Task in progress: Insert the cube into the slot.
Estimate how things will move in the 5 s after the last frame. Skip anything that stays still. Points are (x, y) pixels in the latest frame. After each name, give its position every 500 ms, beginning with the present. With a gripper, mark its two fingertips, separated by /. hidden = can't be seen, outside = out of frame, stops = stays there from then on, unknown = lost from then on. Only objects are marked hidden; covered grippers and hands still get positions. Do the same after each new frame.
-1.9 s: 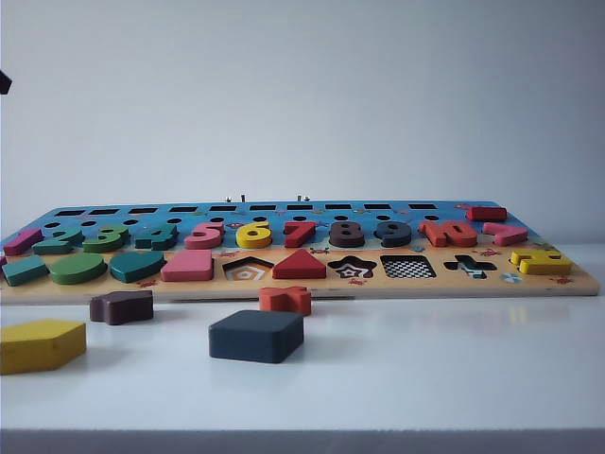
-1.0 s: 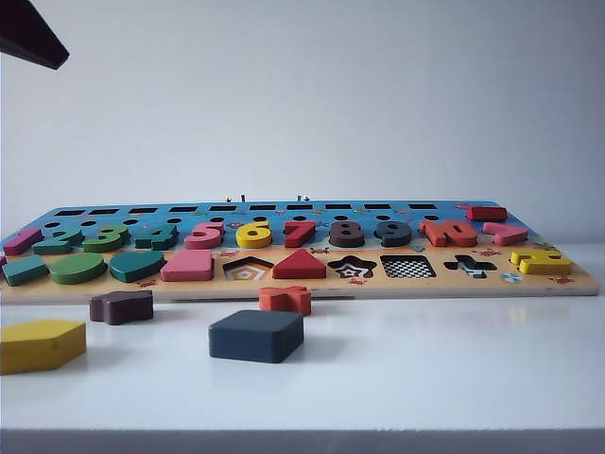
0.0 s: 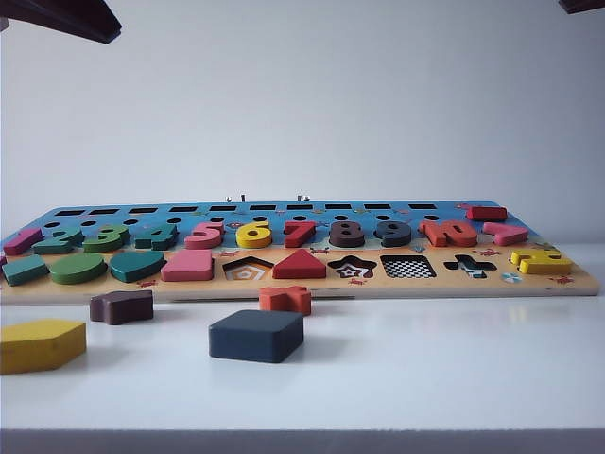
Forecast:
dark blue square block: (257, 336) (257, 336) (257, 336) (257, 336) (257, 336) (257, 336) (257, 336) (257, 336) (257, 336) (255, 339) (264, 197)
robot's left gripper: (111, 39)/(111, 39) (130, 23)/(130, 23) (115, 32)/(115, 32) (111, 35)/(111, 35) stops
robot's right gripper: outside/(556, 1) outside/(506, 88) (379, 194)/(432, 225) (261, 216)/(344, 237) (208, 213)/(292, 235) (189, 315)/(274, 291) (180, 321)/(260, 300) (179, 352)/(257, 323) (189, 352)/(250, 329) (211, 354)/(251, 338) (245, 176)/(279, 181)

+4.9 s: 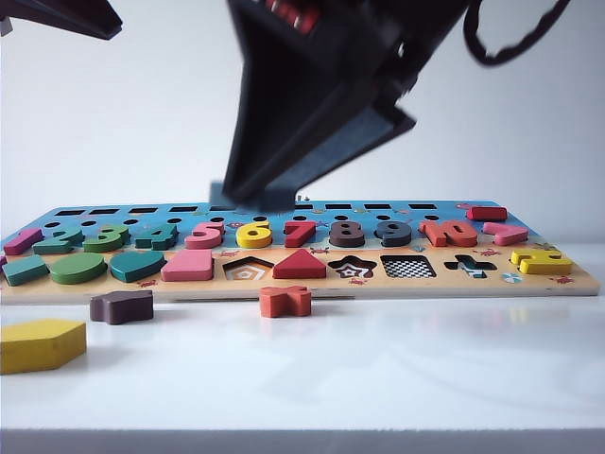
dark blue square block: (252, 194) (331, 216) (400, 236) (409, 240) (402, 244) (404, 246) (410, 255) stops
robot's left gripper: (111, 35)/(111, 35) (114, 33)/(114, 33) outside stops
robot's right gripper: (220, 204)/(258, 207) (374, 205)/(376, 190) (389, 254)/(388, 232) (403, 258)/(398, 237) (389, 257)/(383, 237) (395, 263)/(389, 243) (406, 268)/(400, 248) (403, 278)/(396, 258) (403, 278)/(396, 258) (401, 276)/(395, 256) (398, 274)/(392, 247)

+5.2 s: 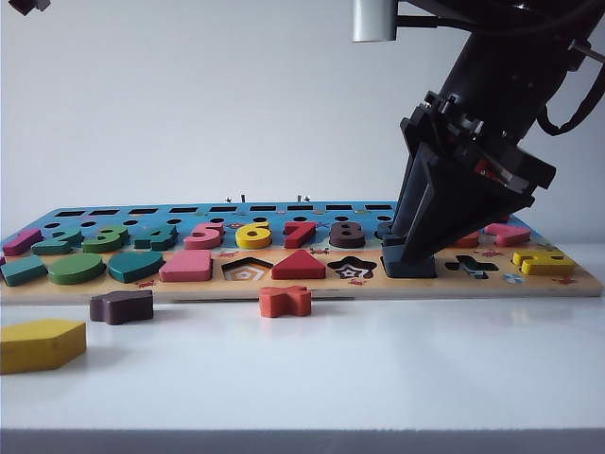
robot's right gripper: (398, 267)/(392, 241) (400, 216)/(401, 195) (428, 197)/(428, 196) (430, 256)/(430, 256) (412, 282)/(412, 282) (408, 282)/(408, 281) (408, 278)/(408, 277) (403, 274)/(403, 273) (395, 180)/(397, 180) (430, 88)/(455, 96) (590, 82)/outside

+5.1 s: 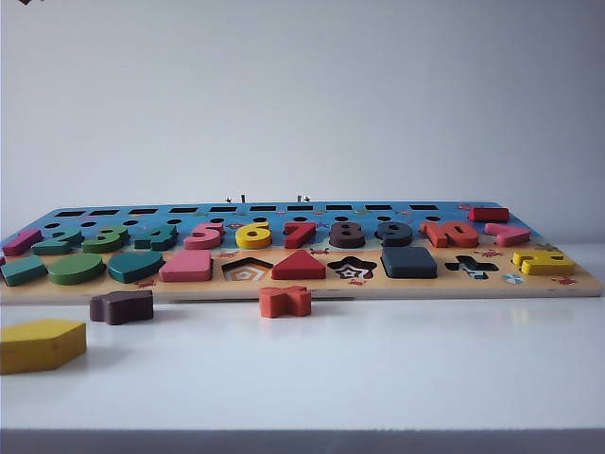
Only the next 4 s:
robot's left gripper: outside outside outside outside (56, 38)/(56, 38) outside outside outside outside

